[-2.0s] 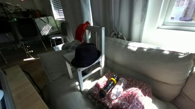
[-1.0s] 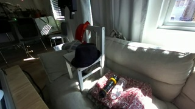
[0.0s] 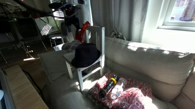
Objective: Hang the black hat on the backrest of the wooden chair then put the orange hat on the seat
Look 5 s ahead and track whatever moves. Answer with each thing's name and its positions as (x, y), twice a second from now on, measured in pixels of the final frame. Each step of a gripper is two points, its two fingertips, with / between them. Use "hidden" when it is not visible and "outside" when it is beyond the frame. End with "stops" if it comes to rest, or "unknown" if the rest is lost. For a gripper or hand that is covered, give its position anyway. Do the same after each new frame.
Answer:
black hat: (86, 56) (86, 56) (86, 56) (86, 56) (86, 56) (89, 56) (92, 53) (99, 45) (101, 31) (97, 29) (96, 35)
gripper: (79, 35)/(71, 32) (83, 42)/(75, 41) (83, 46)/(76, 44) (82, 47)/(77, 46) (82, 48)/(81, 48) (87, 48)/(87, 48) (93, 43)/(93, 43) (100, 34)/(100, 34) (101, 21)/(100, 21) (96, 20)/(96, 20) (97, 29)/(96, 29)

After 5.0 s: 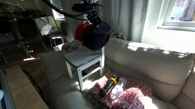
black hat: (96, 35) (98, 36) (99, 39) stops
gripper: (97, 29)/(96, 29) (99, 35)/(95, 33) (102, 33)/(94, 31) (92, 29)/(84, 28) (71, 25)/(65, 23) (67, 25)/(62, 23) (67, 26)/(60, 25) (72, 28)/(66, 28) (76, 29)/(71, 29) (79, 30)/(76, 31) (81, 32)/(79, 33)

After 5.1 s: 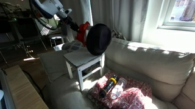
orange-red plastic hat: (84, 34) (83, 31) (79, 27) (74, 27) (73, 33) (74, 39) (74, 45) (76, 50) stops
gripper: (81, 32)/(80, 33) (80, 30)/(80, 30) (76, 22)/(75, 22) (69, 23)/(69, 23) (69, 31)/(69, 31) (70, 37)/(70, 36) (72, 43)/(72, 43) (73, 48)/(73, 47) (73, 48)/(72, 43) (69, 35)/(64, 31) (61, 16)/(54, 15)

